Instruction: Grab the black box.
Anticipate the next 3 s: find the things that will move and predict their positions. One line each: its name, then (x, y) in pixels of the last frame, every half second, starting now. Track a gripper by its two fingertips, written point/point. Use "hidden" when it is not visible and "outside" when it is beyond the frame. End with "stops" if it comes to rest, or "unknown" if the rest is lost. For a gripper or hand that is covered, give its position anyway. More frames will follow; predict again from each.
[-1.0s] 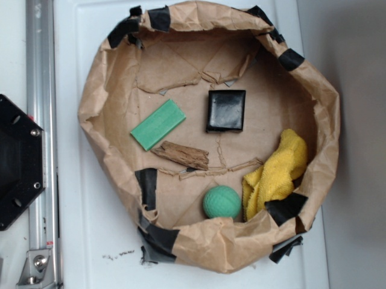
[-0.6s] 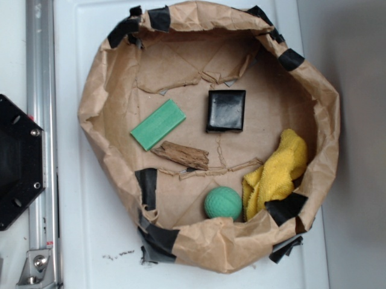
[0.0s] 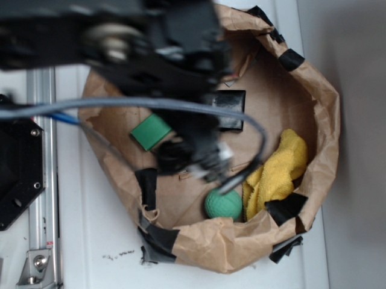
black box: (226, 111) (226, 111) (226, 111) (229, 110) (238, 109) (238, 112) hidden
robot gripper: (162, 135)/(217, 158) (179, 102)/(248, 126) (183, 104)/(249, 122) (188, 108)/(253, 117) (205, 110)/(260, 120) (205, 111)/(252, 124) (184, 111)/(232, 123)

